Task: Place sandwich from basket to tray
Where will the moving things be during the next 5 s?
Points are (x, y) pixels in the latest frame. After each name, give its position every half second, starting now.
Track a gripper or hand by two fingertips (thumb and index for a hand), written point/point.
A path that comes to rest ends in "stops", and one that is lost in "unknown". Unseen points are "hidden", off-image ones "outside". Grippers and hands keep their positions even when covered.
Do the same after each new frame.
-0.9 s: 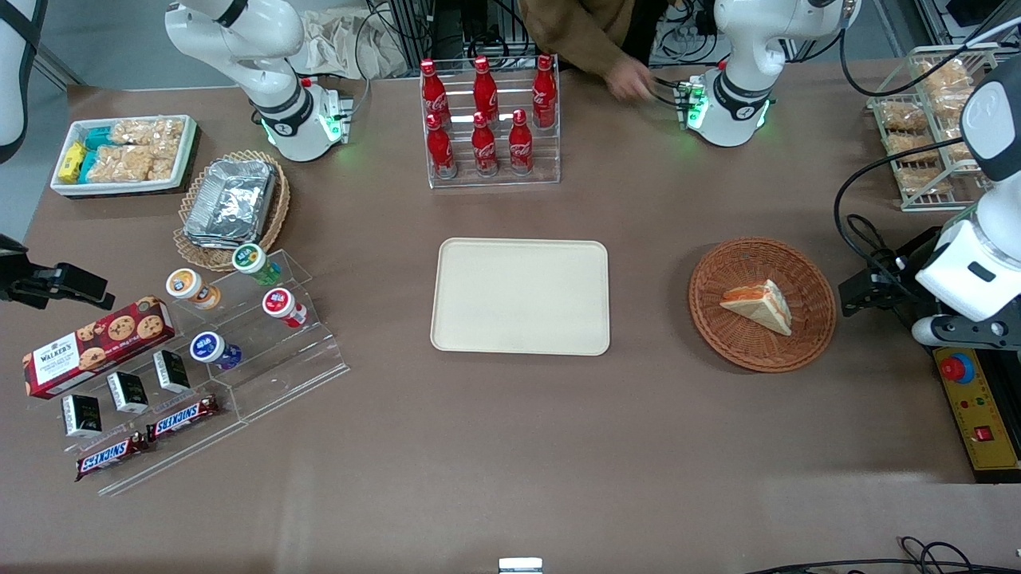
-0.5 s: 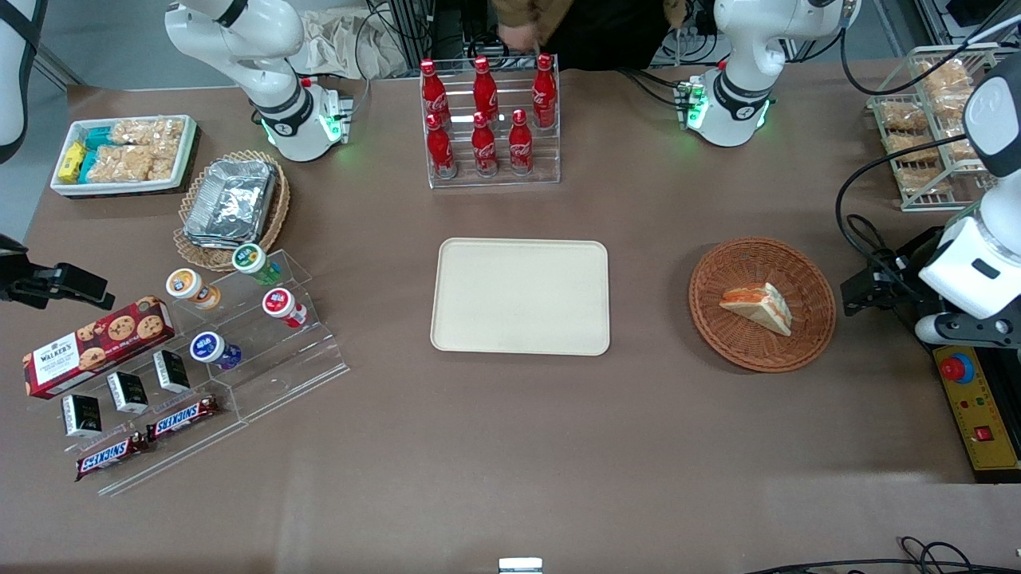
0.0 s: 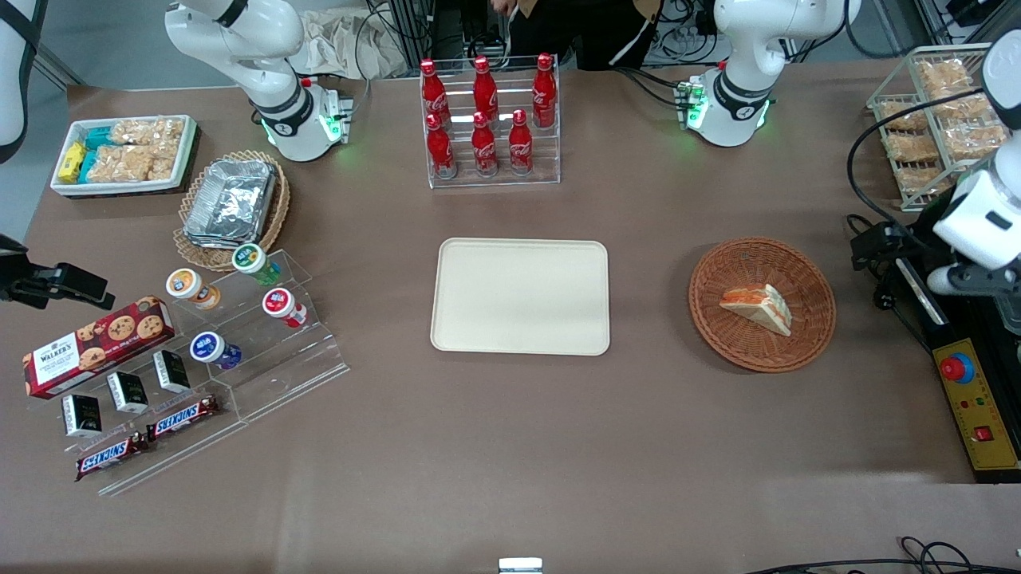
triangular sandwich: (761, 305) (761, 305) (761, 305) (761, 305) (761, 305) (759, 306) (767, 302) (776, 289) (717, 285) (622, 297) (585, 314)
person's hand: (510, 8)/(503, 14) (479, 42)/(473, 53) (429, 26)/(424, 39) (472, 20)/(466, 31) (516, 14)/(509, 23) (539, 15)/(532, 26) (504, 27)/(498, 40) (463, 37)/(456, 50) outside outside outside
gripper: (854, 265)/(918, 266) (829, 255)/(871, 231) (802, 292)/(823, 254) (777, 318)/(791, 279) (765, 315)/(778, 277) (756, 311)/(764, 286) (767, 295)/(771, 286) (786, 278)/(791, 270) (716, 252)/(725, 248) (607, 262)/(616, 261) (578, 289)/(586, 289)

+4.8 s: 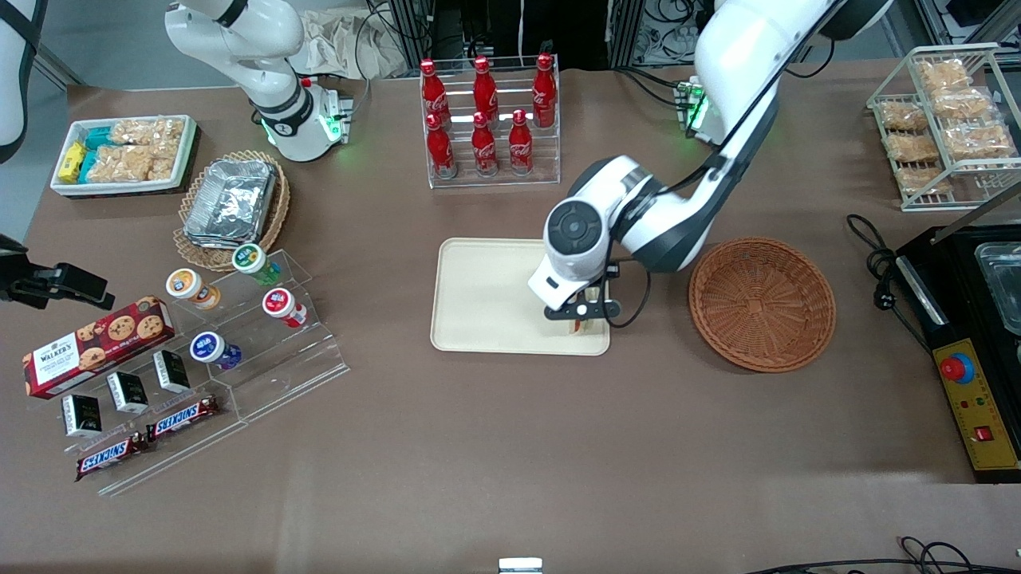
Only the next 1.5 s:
gripper: (580, 281)/(588, 281) (575, 293)/(595, 292) (622, 305)/(671, 301) (773, 306)/(834, 306)

